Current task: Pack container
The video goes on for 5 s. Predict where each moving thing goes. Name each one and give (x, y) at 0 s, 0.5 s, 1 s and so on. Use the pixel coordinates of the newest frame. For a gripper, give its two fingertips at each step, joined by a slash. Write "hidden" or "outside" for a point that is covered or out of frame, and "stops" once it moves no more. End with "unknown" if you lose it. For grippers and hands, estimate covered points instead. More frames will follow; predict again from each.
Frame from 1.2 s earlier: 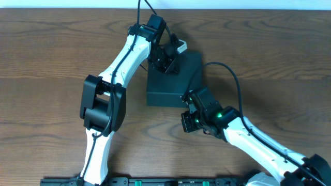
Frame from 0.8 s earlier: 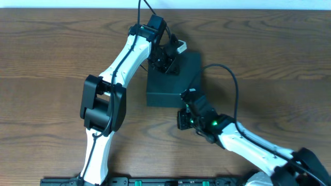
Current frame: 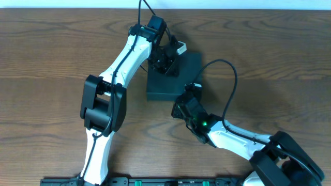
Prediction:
robot's left gripper: (177, 75)/(177, 76) (176, 78)/(176, 78) (162, 61)/(162, 61) (141, 54)/(144, 56) (129, 48)/(153, 63) (128, 47)/(151, 62) (79, 37)/(112, 51) (40, 67)/(78, 70) (71, 103)/(100, 102) (84, 113)/(111, 114) (82, 114)/(109, 113)
robot's right gripper: (179, 102)/(179, 102) (180, 104)/(180, 104) (209, 100)/(209, 100) (214, 110)/(229, 109) (209, 113)/(236, 111) stops

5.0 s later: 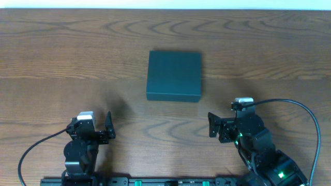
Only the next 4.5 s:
robot's left gripper: (83, 114)/(109, 113) (76, 115)/(103, 112) stops
robot's right gripper: (209, 114)/(236, 112) (209, 114)/(236, 112) (209, 114)/(236, 112) (209, 114)/(236, 112) (234, 113)/(261, 117) (228, 118)/(254, 118) stops

